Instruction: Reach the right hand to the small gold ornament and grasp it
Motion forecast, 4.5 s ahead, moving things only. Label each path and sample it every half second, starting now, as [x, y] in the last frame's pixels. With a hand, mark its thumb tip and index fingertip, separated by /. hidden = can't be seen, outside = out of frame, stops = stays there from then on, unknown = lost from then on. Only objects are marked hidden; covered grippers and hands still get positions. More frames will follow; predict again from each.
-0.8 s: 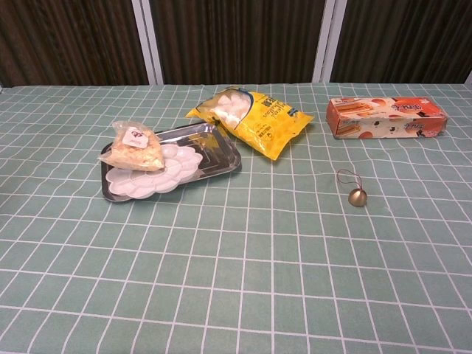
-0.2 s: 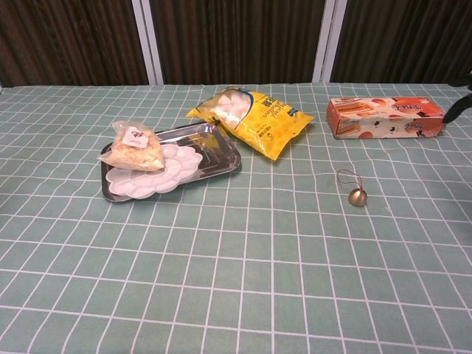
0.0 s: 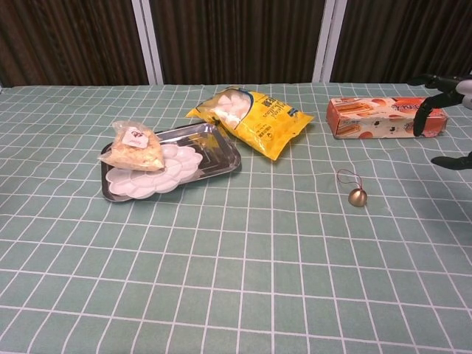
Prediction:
small gold bell ornament with cord loop: [357, 195] [357, 195] [357, 195] [355, 195] [354, 195] [329, 167] [346, 164] [331, 179] [346, 200] [351, 218]
five-fingered robot hand: [432, 160]/[417, 134] [373, 178]/[368, 167] [364, 189]/[358, 181] [359, 192]/[356, 186] [358, 192]/[355, 187] [334, 163]/[333, 158] [353, 159]/[351, 154] [337, 175]/[336, 170] [351, 197]/[349, 191] [358, 199]/[346, 195]

